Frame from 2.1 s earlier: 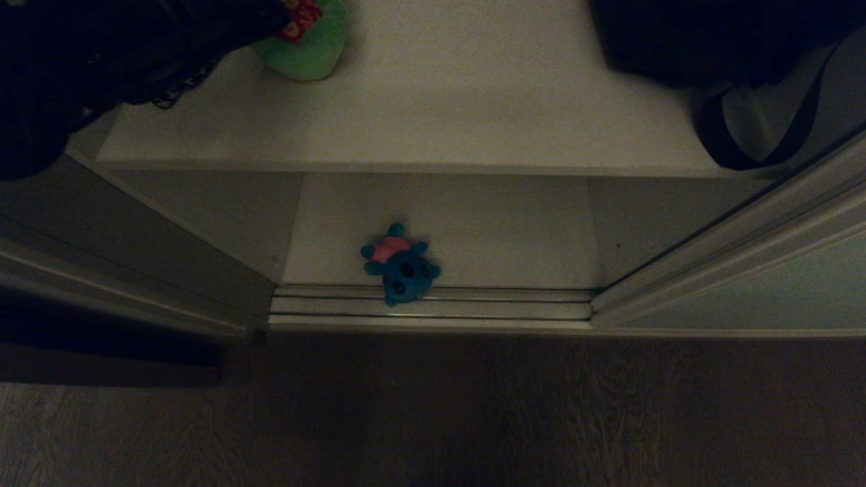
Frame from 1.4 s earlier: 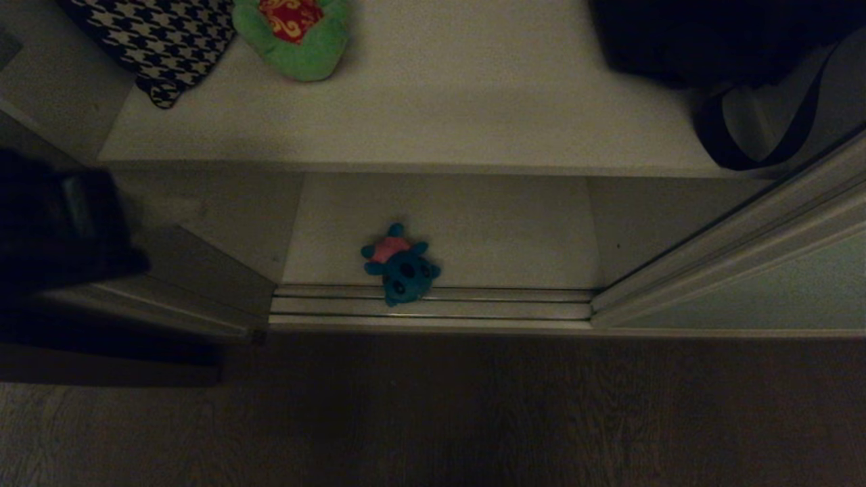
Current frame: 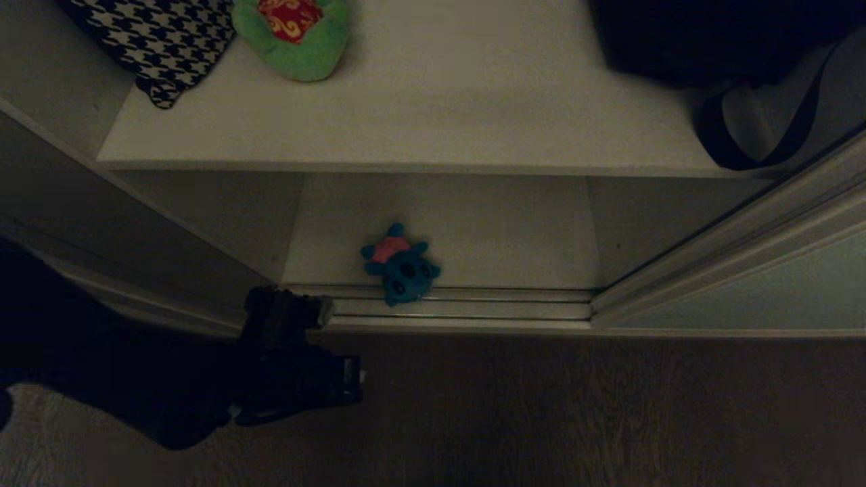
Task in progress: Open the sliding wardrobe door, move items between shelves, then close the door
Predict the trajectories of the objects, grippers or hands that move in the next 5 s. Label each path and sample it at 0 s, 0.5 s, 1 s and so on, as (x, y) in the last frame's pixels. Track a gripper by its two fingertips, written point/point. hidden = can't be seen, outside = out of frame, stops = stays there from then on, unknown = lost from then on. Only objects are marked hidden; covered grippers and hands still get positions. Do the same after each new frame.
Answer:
blue plush toy with pink shorts: (402, 266) (402, 266) (402, 266) (402, 266) (401, 265) (400, 264) (395, 268) (381, 287) (367, 306) (319, 356) (240, 373)
robot's left gripper: (353, 380)/(358, 380) (353, 351)/(387, 343) (355, 319)/(398, 308) (372, 303)/(416, 290) (383, 289)/(427, 281) (382, 281)/(426, 276) (393, 277)/(416, 274) (393, 275)/(401, 274) (375, 300)/(385, 299) (316, 378)/(329, 381) (214, 435)/(226, 445)

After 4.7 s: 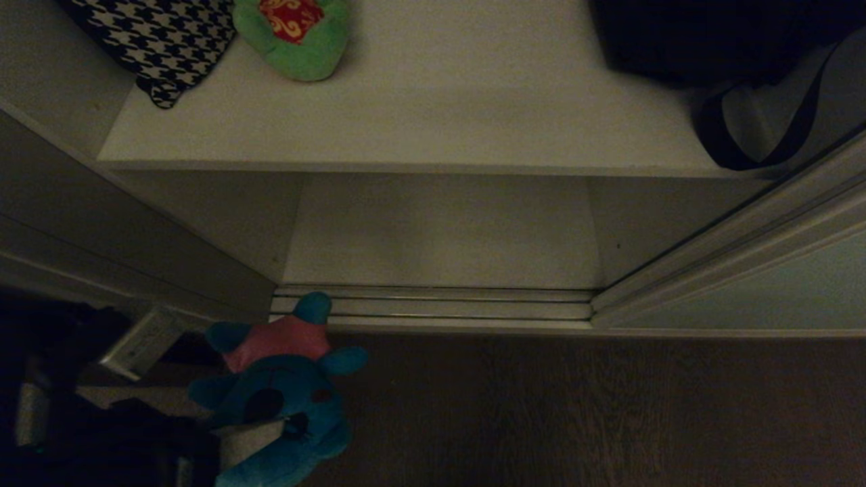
blue plush toy with pink shorts: (277, 396) (208, 352) (244, 92) (360, 51) (435, 29) (447, 34) (444, 31) stops
robot's left gripper: (263, 420)/(277, 426) (194, 387)/(205, 398) (247, 122)/(262, 120) (396, 41)/(413, 36) (435, 47)/(450, 42) (442, 50)/(458, 46) (410, 39)/(467, 25) (388, 14)/outside (361, 21)/(424, 5) (268, 80)/(270, 80) (129, 203)/(131, 203)

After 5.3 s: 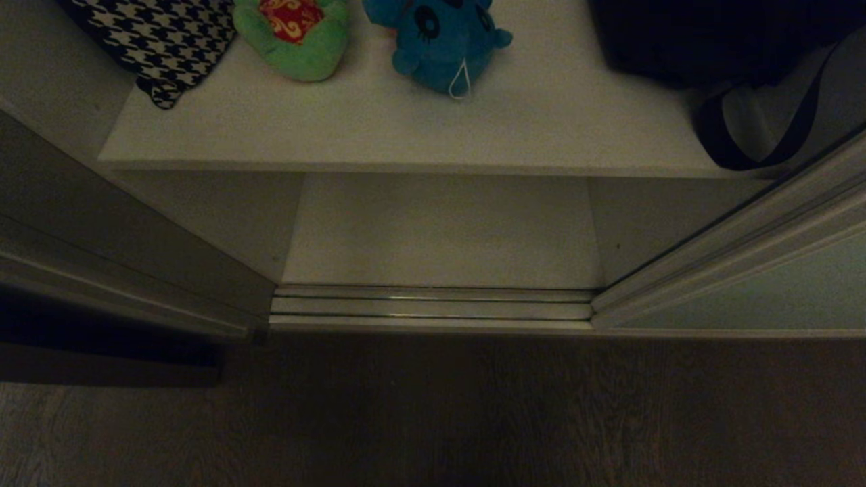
blue plush toy with pink shorts: (438, 32) (438, 32) (438, 32) (438, 41) (438, 74) (438, 112) (439, 135) stops
pale green sliding wardrobe door: (777, 271) (777, 271) (777, 271) (776, 271) (773, 269) (770, 262) (768, 255) stops

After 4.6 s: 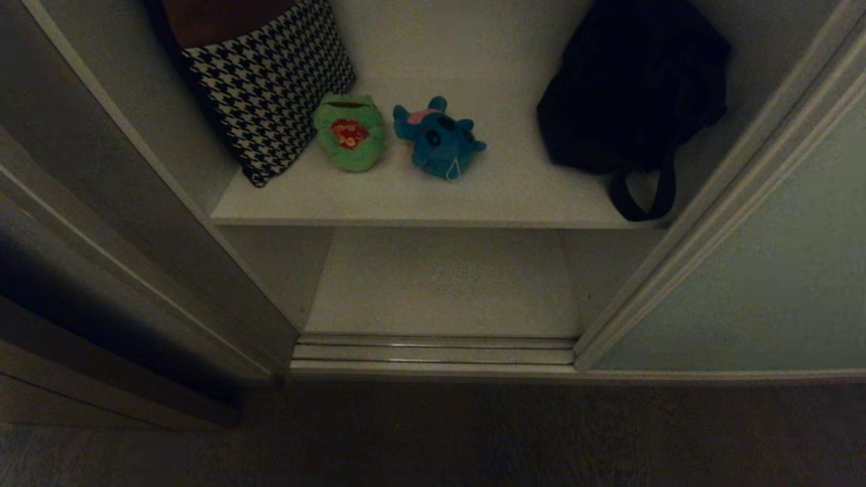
robot's right gripper: outside outside outside outside outside outside outside outside (857, 175)/(858, 176) (830, 176)/(831, 177) (809, 177)/(810, 178)

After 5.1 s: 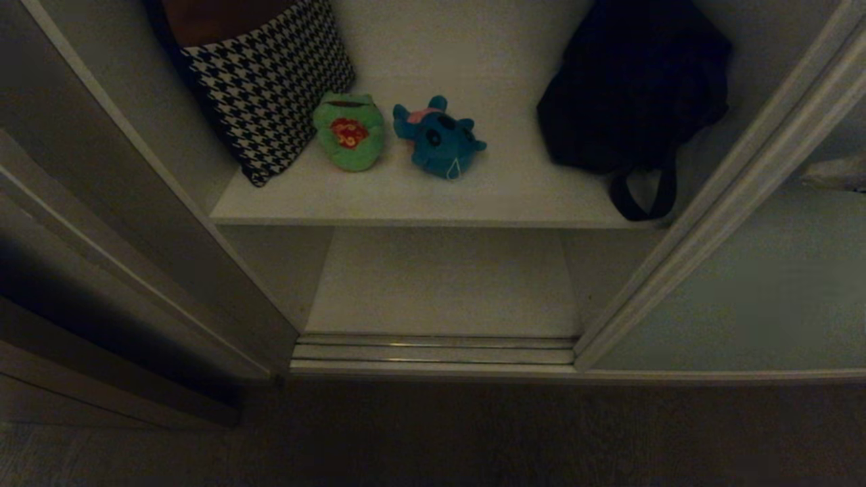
pale green sliding wardrobe door: (767, 252) (766, 249) (763, 243) (761, 238) (758, 235) (758, 234) (757, 233) (748, 224) (739, 216) (713, 201) (669, 186)
robot's right gripper: (806, 176)/(807, 177) (785, 177)/(786, 178) (754, 179)/(755, 180) (771, 162)/(772, 163) (826, 112)/(827, 112) (831, 97)/(832, 97) (818, 102)/(819, 103) (801, 105)/(802, 105) (755, 109)/(757, 109) (651, 104)/(652, 104) (663, 114)/(664, 113)

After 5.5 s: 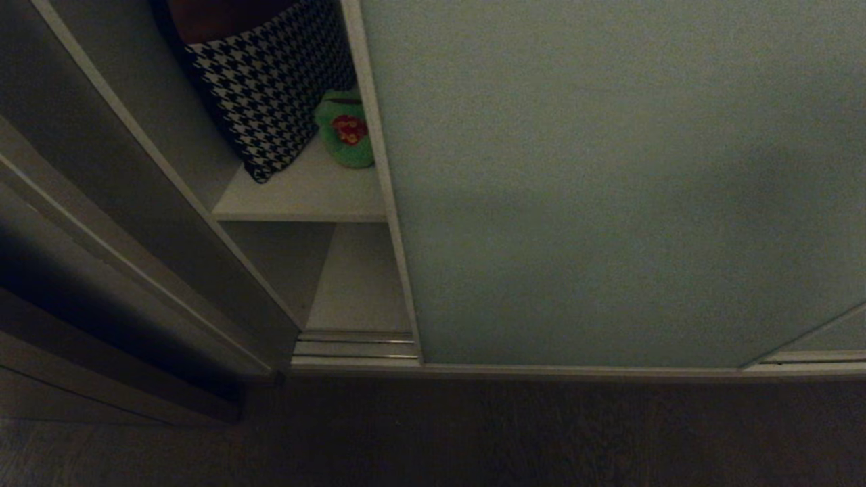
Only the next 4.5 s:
pale green sliding wardrobe door: (620, 176) (580, 170) (549, 165) (538, 163) (527, 162) (521, 161) (517, 160) (504, 158) (480, 156) (459, 154)

